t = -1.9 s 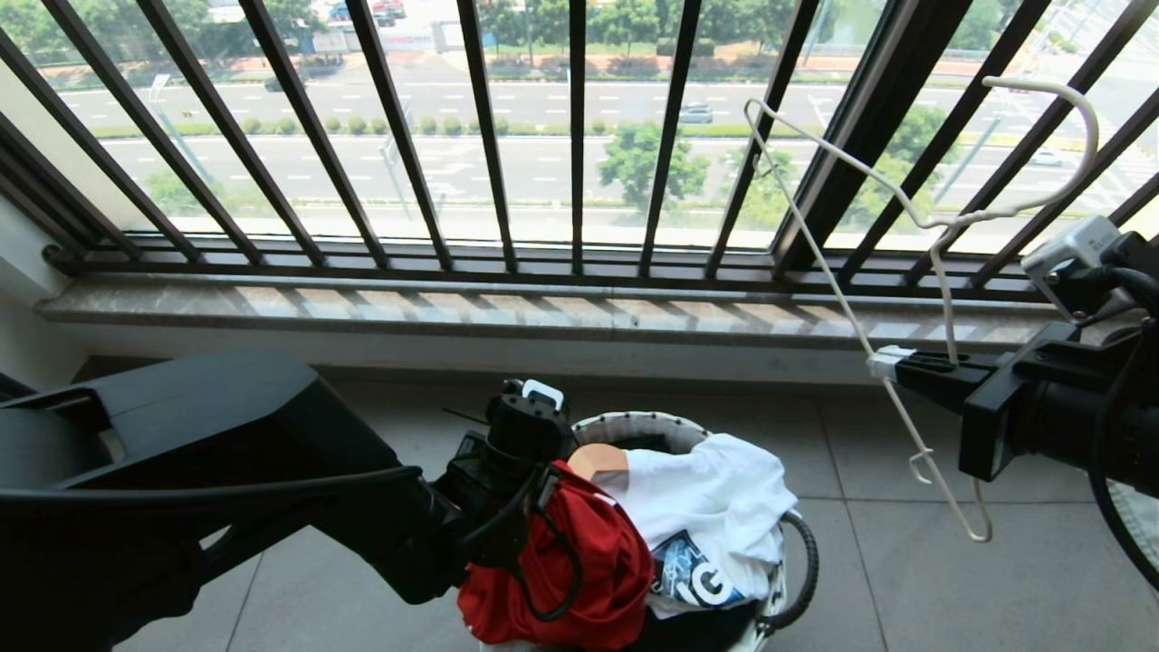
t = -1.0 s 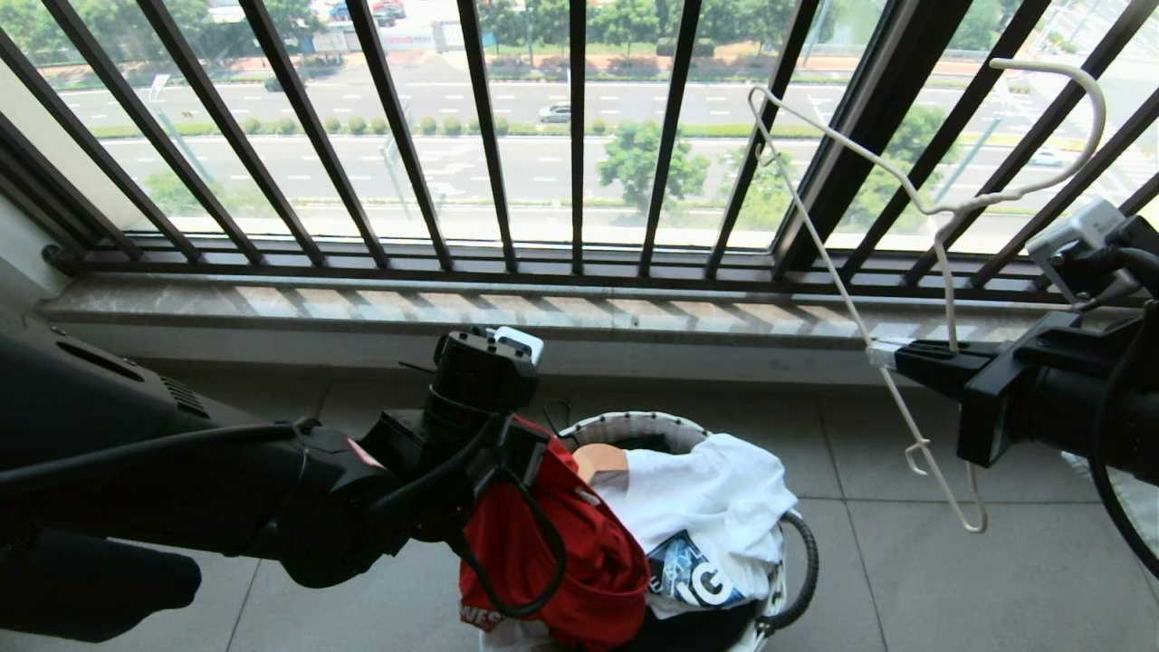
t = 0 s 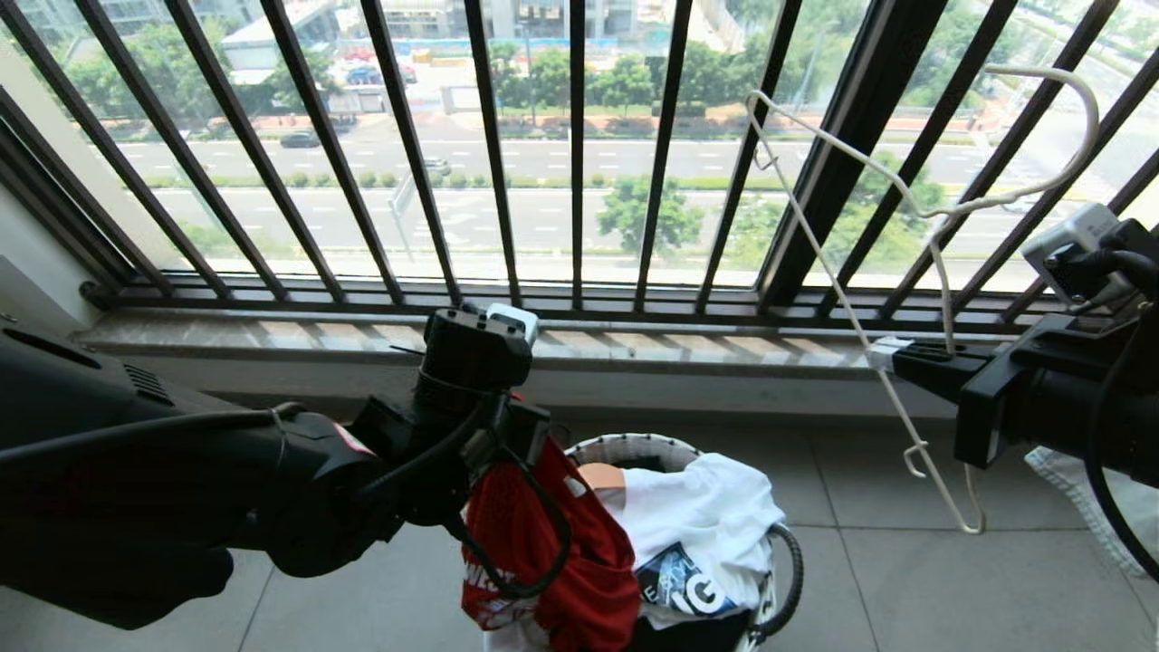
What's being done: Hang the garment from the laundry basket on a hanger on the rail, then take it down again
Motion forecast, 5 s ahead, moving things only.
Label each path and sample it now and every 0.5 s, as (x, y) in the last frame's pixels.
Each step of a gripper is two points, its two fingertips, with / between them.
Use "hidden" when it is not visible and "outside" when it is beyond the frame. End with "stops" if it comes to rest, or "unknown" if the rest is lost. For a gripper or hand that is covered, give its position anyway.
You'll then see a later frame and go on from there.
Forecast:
white wire hanger: (915, 283) (914, 283) (913, 286) (912, 287) (900, 299) (875, 340) (860, 426) (837, 498) (782, 519) (769, 512) (777, 497)
robot's left gripper: (516, 397)/(519, 398) (523, 376)/(527, 376) (530, 373)/(533, 373) (530, 371)/(534, 371) (526, 372)/(530, 372) (516, 363)/(519, 363) (504, 318)/(507, 319) (509, 326)/(512, 326) (533, 334)/(536, 334) (552, 346)/(555, 347) (556, 346)/(560, 346)
robot's right gripper: (873, 359)/(877, 356) (872, 359)/(876, 356) (871, 361)/(875, 358) (869, 363)/(874, 360) (867, 365)/(871, 363) (860, 407)/(864, 404) (889, 515)/(891, 511) (899, 601)/(899, 594) (838, 626)/(837, 620) (833, 618)/(832, 613) (836, 587)/(836, 582)

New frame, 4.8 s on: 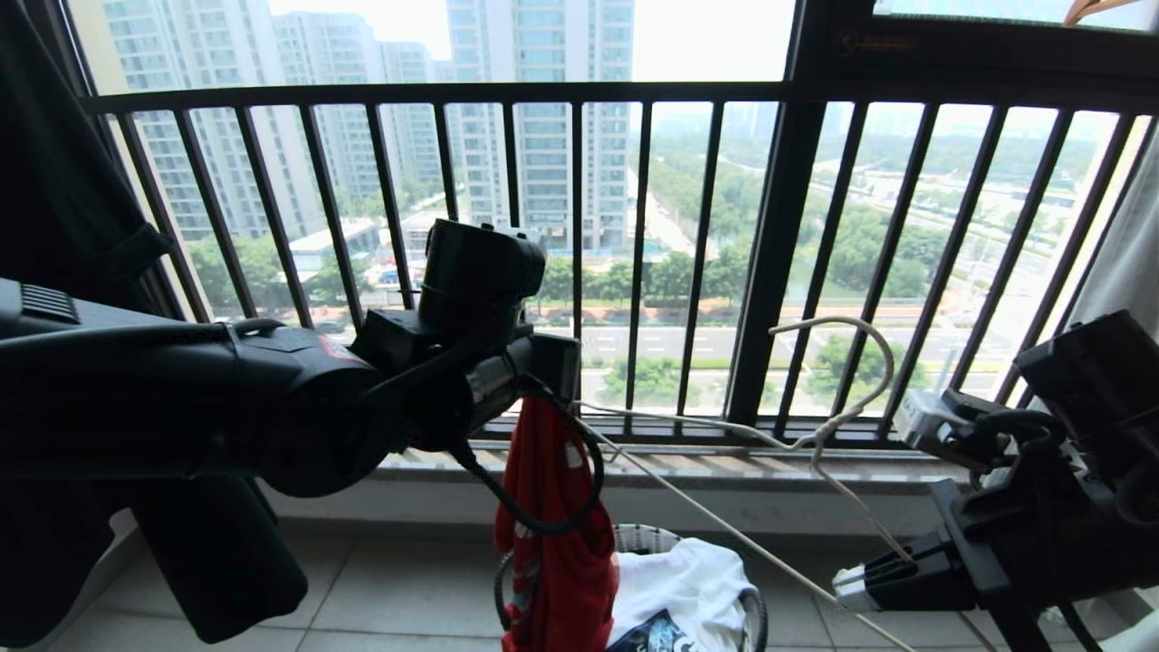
red T-shirt: (558, 525) (568, 527) (579, 528) (590, 521) (603, 515) (641, 511) (678, 509) (688, 512) stops
white wire hanger: (777, 496) (777, 498) (777, 499) (775, 505) (770, 513) (789, 498) (814, 482) (830, 479) stops
robot's left gripper: (547, 342)/(550, 342) (581, 359)/(584, 360) (610, 337)/(613, 339) (632, 326)/(635, 328) (665, 307)/(668, 309) (749, 329)/(753, 331) (807, 336)/(811, 339) (860, 353)/(866, 356) (895, 365)/(902, 369) (889, 365)/(896, 368) (856, 356)/(862, 359)
robot's right gripper: (842, 598)/(841, 593) (832, 592)/(832, 586) (837, 597)/(836, 592) (837, 612)/(836, 606) (830, 631)/(828, 625) (846, 594)/(844, 589) (854, 587)/(851, 581) (869, 579)/(865, 574) (873, 567)/(869, 562) stops

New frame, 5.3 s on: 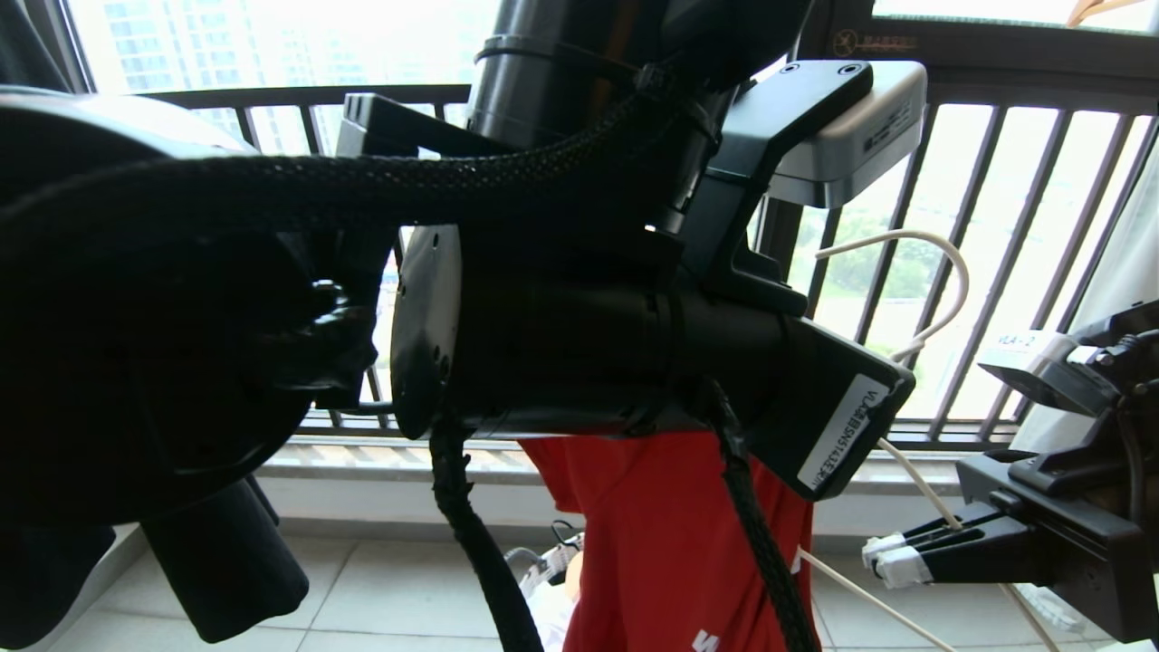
red T-shirt: (685, 518) (685, 513) (683, 500) (666, 491) (603, 499) (568, 512) (569, 510) (579, 504) (589, 498) (598, 489) (604, 488)
white wire hanger: (826, 478) (827, 478) (825, 471) (811, 455) (747, 450) (720, 473) (731, 465) (750, 448) (770, 431) (776, 413) (779, 409)
robot's left gripper: (823, 347)/(888, 383) (737, 333)/(878, 418) (593, 297)/(651, 328) (516, 270)/(519, 273) (505, 324)/(506, 327) (511, 363)/(519, 433) (548, 358)/(563, 501) (594, 327)/(635, 467) (639, 319)/(714, 428) (669, 349)/(757, 460) (673, 353)/(762, 465)
robot's right gripper: (880, 565)/(875, 560) (885, 565)/(880, 559) (895, 564)/(890, 559) (889, 534)/(883, 529) (823, 537)/(818, 531) (798, 577)/(792, 570) (838, 592)/(830, 584) (882, 604)/(872, 594) (864, 536)/(857, 529) (880, 507)/(872, 500) (886, 502)/(877, 496)

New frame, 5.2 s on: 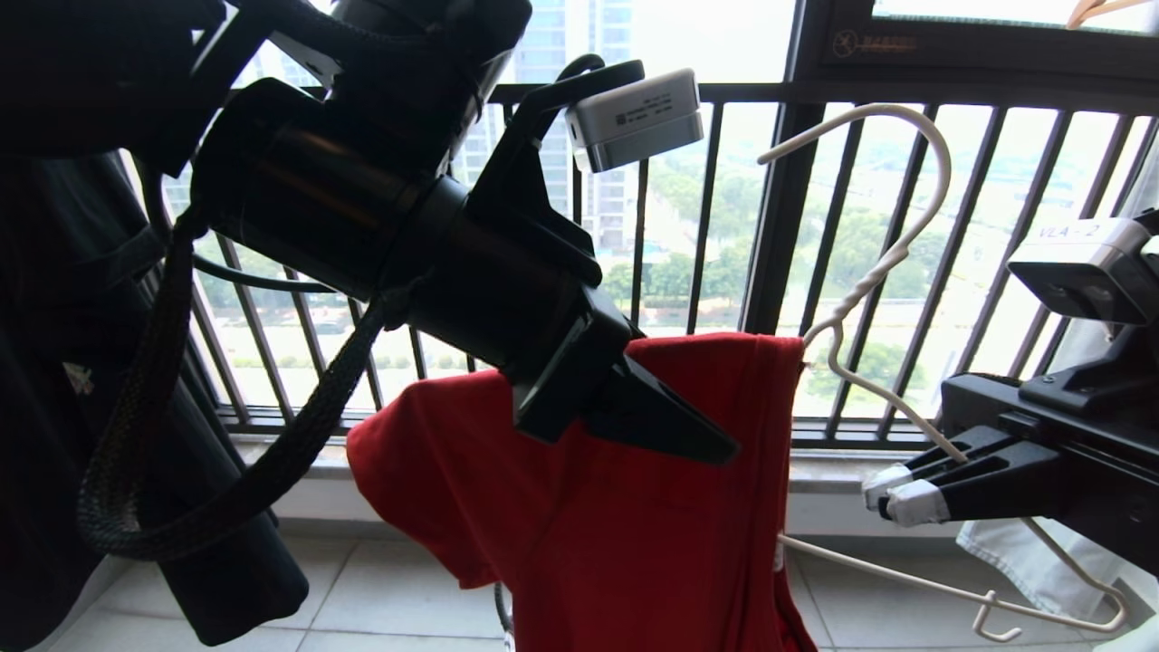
red T-shirt: (605, 489) (596, 491) (586, 493) (564, 492) (528, 479) (482, 455) (471, 423) (509, 394) (523, 435) (521, 473) (514, 489)
white wire hanger: (779, 409) (775, 412) (766, 413) (724, 398) (670, 368) (587, 315) (548, 257) (575, 198) (590, 265) (587, 330) (576, 356)
robot's left gripper: (680, 361)/(748, 448) (710, 385)/(716, 393) (713, 377)/(720, 385) (709, 374)/(715, 382) (671, 349)/(677, 356) (592, 302)/(596, 306) (550, 226)/(554, 228) (578, 172)/(583, 174) (584, 250)/(588, 252) (582, 316)/(586, 318) (562, 356)/(567, 359)
robot's right gripper: (886, 500)/(878, 494) (891, 485)/(883, 480) (887, 472)/(880, 467) (927, 500)/(844, 445) (937, 468)/(836, 411) (956, 403)/(857, 375) (824, 418)/(822, 417) (811, 428)/(810, 428) (813, 424)/(812, 424) (794, 436)/(793, 436) (768, 435)/(767, 435)

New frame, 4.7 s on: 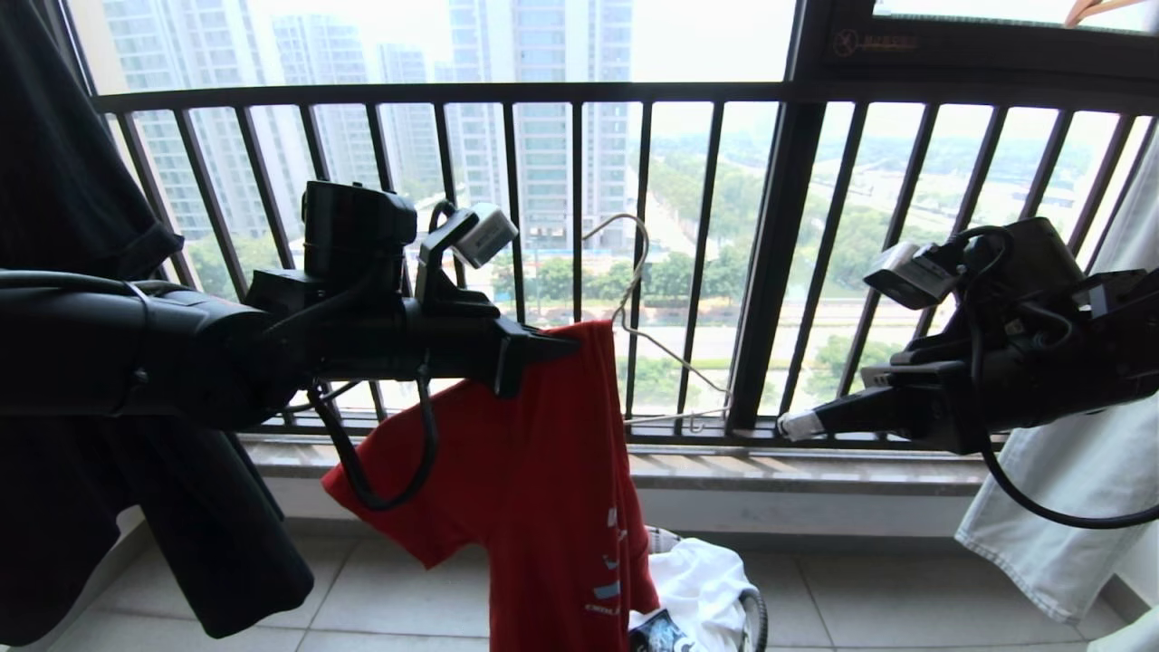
red T-shirt: (520, 482) (512, 492) (505, 495) (500, 487) (495, 481) (493, 478) (497, 462) (499, 449) stops
white wire hanger: (583, 346) (573, 362) (563, 363) (558, 345) (558, 333) (560, 324) (559, 290) (557, 263) stops
robot's left gripper: (573, 336)/(577, 339) (561, 365)/(565, 368) (557, 362)/(561, 365) (546, 338)/(550, 341) (537, 320)/(542, 323) (550, 328)/(555, 332) (545, 313)/(550, 316) (543, 279)/(548, 281) (541, 275)/(546, 278) (538, 270)/(543, 272) (529, 264)/(534, 266)
robot's right gripper: (788, 429)/(787, 429) (762, 438)/(762, 438) (725, 498)/(725, 498) (701, 530)/(701, 530) (687, 515)/(687, 516) (649, 478)/(665, 501) (612, 448)/(649, 492) (616, 434)/(662, 483) (623, 395)/(664, 458) (598, 408)/(649, 464) (602, 449)/(669, 479)

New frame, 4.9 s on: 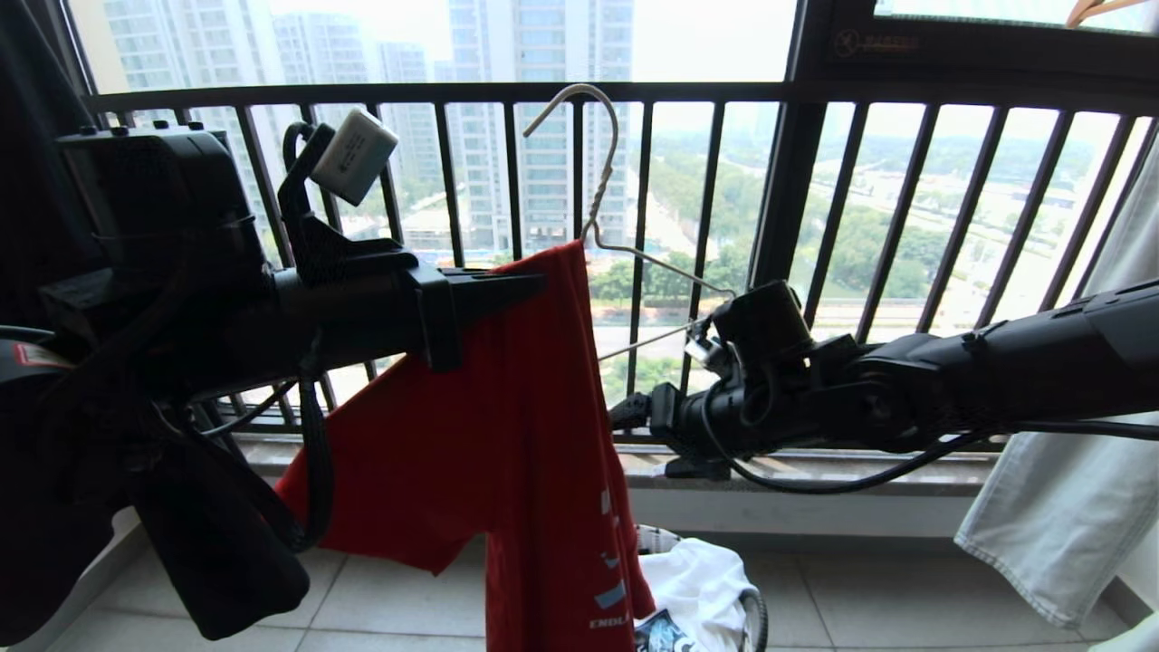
white wire hanger: (552, 261) (544, 253) (540, 249) (540, 251) (540, 253) (540, 254) (542, 255) (545, 255) (545, 253) (545, 250) (540, 240)
robot's left gripper: (536, 271)/(541, 273) (519, 257)/(524, 259) (518, 257)/(523, 259) (518, 258)/(523, 260) (520, 261)/(524, 263) (520, 261)/(524, 263) (523, 264)/(528, 266) (524, 263)/(529, 265) (523, 261)/(528, 263) (523, 261)/(528, 263) (517, 251)/(521, 253)
robot's right gripper: (592, 432)/(653, 474) (631, 467)/(706, 478) (639, 472)/(716, 478) (623, 440)/(697, 458) (605, 402)/(673, 437) (597, 407)/(664, 444) (590, 408)/(656, 447) (585, 421)/(652, 457) (578, 436)/(647, 469) (580, 445)/(650, 475) (582, 448)/(653, 477)

